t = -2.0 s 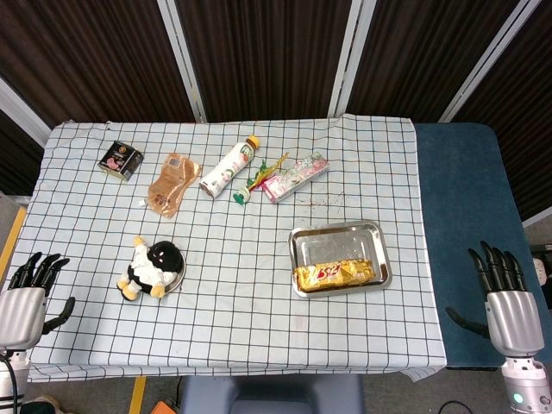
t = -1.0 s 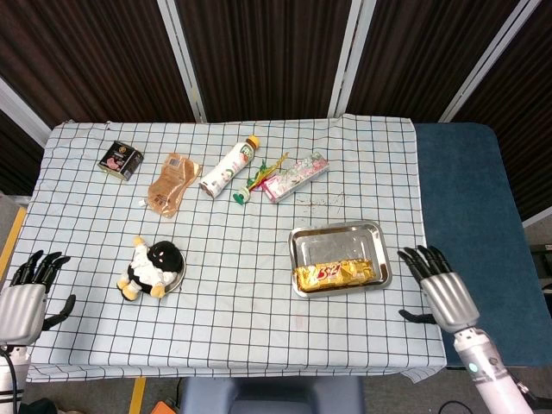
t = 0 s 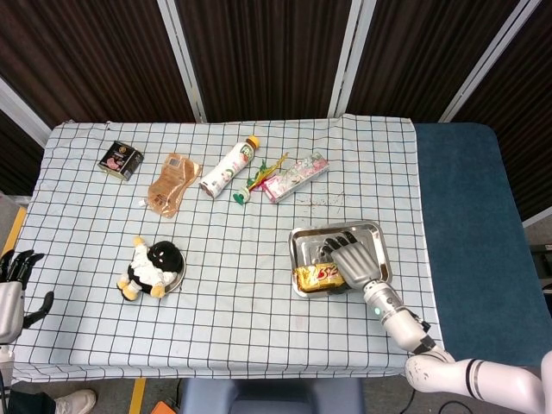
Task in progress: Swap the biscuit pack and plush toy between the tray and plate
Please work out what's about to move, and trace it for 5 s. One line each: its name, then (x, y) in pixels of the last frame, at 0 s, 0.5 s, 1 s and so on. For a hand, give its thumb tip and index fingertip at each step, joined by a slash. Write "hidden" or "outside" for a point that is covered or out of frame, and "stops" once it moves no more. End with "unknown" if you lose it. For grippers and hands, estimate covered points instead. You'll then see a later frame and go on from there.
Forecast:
gold biscuit pack: (334, 274) (332, 269) (294, 248) (253, 241) (241, 239) stops
black and white plush toy: (151, 268) (151, 268) (151, 268) (151, 268) (151, 268) (151, 268) (151, 268) (151, 268) (150, 268) (144, 267) (135, 263)
left robot hand: (51, 292)/(44, 254) (47, 291)/(39, 254) (49, 291)/(41, 254) (55, 293)/(49, 257) (60, 295)/(55, 259) (64, 297)/(61, 260) (77, 294)/(70, 250) (118, 290)/(116, 244) (163, 292)/(166, 249) (167, 287)/(170, 245) (154, 277)/(156, 237)
right robot hand: (329, 292)/(323, 248) (330, 284)/(323, 246) (292, 261)/(287, 225) (248, 253)/(242, 218) (239, 250)/(227, 205) (268, 254)/(254, 201) (411, 285)/(418, 225) (446, 289)/(474, 232) (449, 296)/(480, 238) (445, 301)/(475, 241) (442, 303)/(469, 243)

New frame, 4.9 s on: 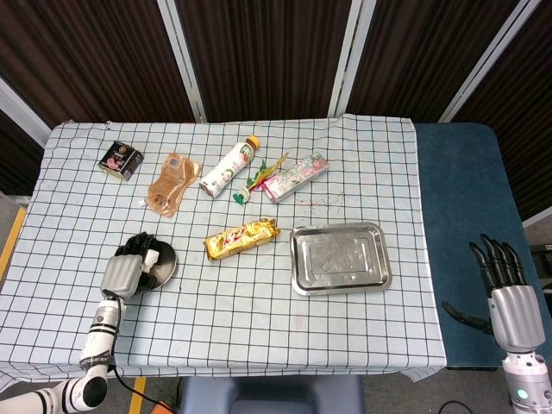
black and white plush toy: (135, 263) (136, 261) (174, 270) (217, 286) (241, 291) (253, 301) (258, 305) stops
left robot hand: (154, 279)/(154, 236) (154, 271)/(160, 241) (191, 279)/(199, 250) (233, 297)/(240, 266) (249, 303)/(257, 265) (233, 284)/(242, 242) (236, 270)/(247, 230) (252, 269)/(265, 231) (255, 265)/(267, 228) (256, 255)/(266, 218) (253, 253)/(260, 224)
right robot hand: (442, 303)/(469, 243) (442, 304)/(469, 244) (440, 309)/(467, 248) (442, 311)/(470, 250) (442, 312)/(469, 251) (440, 313)/(465, 252) (438, 315)/(462, 253) (436, 317)/(458, 254) stops

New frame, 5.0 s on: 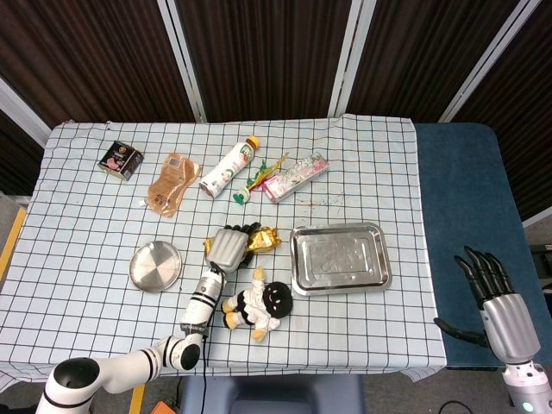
gold biscuit pack: (242, 243) (236, 240) (180, 255) (169, 259) (167, 261) (163, 264) stops
black and white plush toy: (259, 305) (259, 305) (259, 305) (259, 305) (259, 305) (259, 305) (259, 305) (259, 305) (259, 305) (258, 305) (271, 284)
left robot hand: (253, 253)/(260, 224) (247, 248)/(254, 221) (188, 265)/(194, 237) (178, 269)/(183, 240) (174, 270)/(180, 234) (151, 269)/(156, 229) (109, 287)/(110, 245) (80, 299)/(78, 256) (72, 298)/(69, 255) stops
right robot hand: (434, 319)/(455, 256) (433, 320)/(454, 256) (432, 319)/(452, 256) (432, 320)/(452, 256) (431, 320)/(451, 256) (430, 320)/(448, 257) (409, 322)/(416, 259) (349, 324)/(332, 265) (289, 332)/(259, 280) (268, 334)/(236, 287) (281, 306)/(257, 266)

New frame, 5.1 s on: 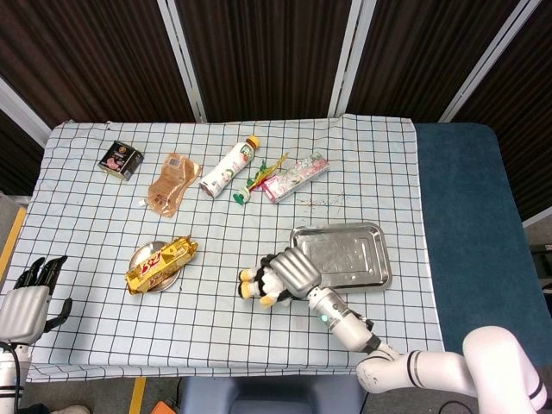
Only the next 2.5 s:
black and white plush toy: (274, 279) (330, 251) stops
right robot hand: (285, 299)/(262, 261) (339, 274)/(323, 229) (340, 277)/(328, 223) (375, 276)/(375, 215) (467, 287)/(499, 230) (453, 294)/(475, 237)

